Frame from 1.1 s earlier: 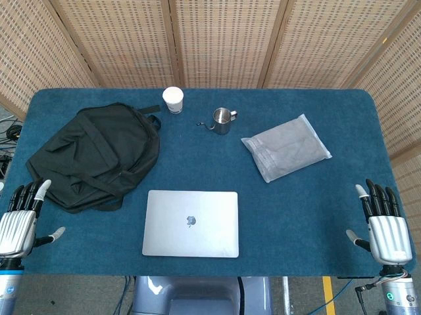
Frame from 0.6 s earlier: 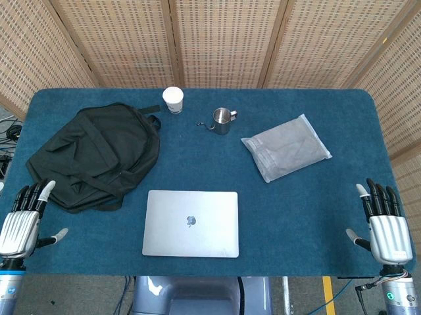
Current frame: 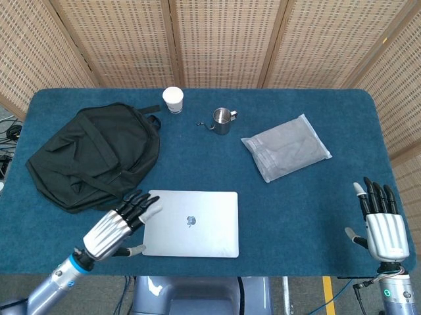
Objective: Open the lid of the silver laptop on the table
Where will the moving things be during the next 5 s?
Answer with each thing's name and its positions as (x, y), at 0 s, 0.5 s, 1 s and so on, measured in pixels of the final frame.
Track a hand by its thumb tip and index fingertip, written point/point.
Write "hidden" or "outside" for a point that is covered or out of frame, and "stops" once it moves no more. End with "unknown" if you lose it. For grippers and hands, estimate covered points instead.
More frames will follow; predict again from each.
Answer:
silver laptop: (191, 224) (191, 224) (191, 224) (191, 224) (191, 224) (193, 222) (194, 215) (193, 202) (190, 198) stops
left robot hand: (144, 247)/(161, 207) (174, 271)/(205, 241) (186, 267)/(218, 240) (189, 261)/(220, 235) (191, 259)/(221, 232) (196, 256)/(223, 231) (198, 247)/(223, 225) (196, 224)/(218, 199) (188, 207)/(207, 176) (183, 199)/(202, 166) (180, 192)/(197, 160)
right robot hand: (346, 229)/(355, 184) (348, 230)/(356, 184) (347, 230)/(356, 185) (347, 230)/(357, 184) (347, 230)/(356, 185) (347, 230)/(357, 185) (347, 230)/(357, 185) (345, 231)/(354, 186) (326, 234)/(326, 192) (287, 235)/(274, 216) (261, 239)/(242, 225)

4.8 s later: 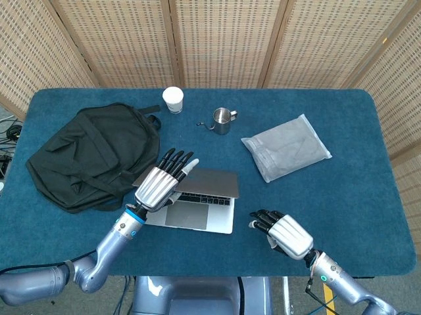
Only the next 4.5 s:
silver laptop: (187, 198) (187, 198) (187, 198) (187, 198) (188, 194) (189, 188) (190, 181) stops
left robot hand: (181, 193)/(198, 160) (179, 191)/(196, 158) (174, 189)/(191, 156) (171, 183)/(187, 150) (164, 165)/(177, 132) (154, 147)/(163, 113) (146, 136)/(153, 101) (142, 133)/(147, 97) (100, 158)/(90, 113) (58, 199)/(37, 151)
right robot hand: (268, 238)/(250, 225) (246, 241)/(227, 226) (237, 242)/(216, 227) (236, 242)/(215, 228) (235, 243)/(215, 230) (234, 243)/(214, 231) (234, 243)/(214, 231) (236, 240)/(214, 223) (273, 219)/(263, 186) (325, 219)/(333, 175)

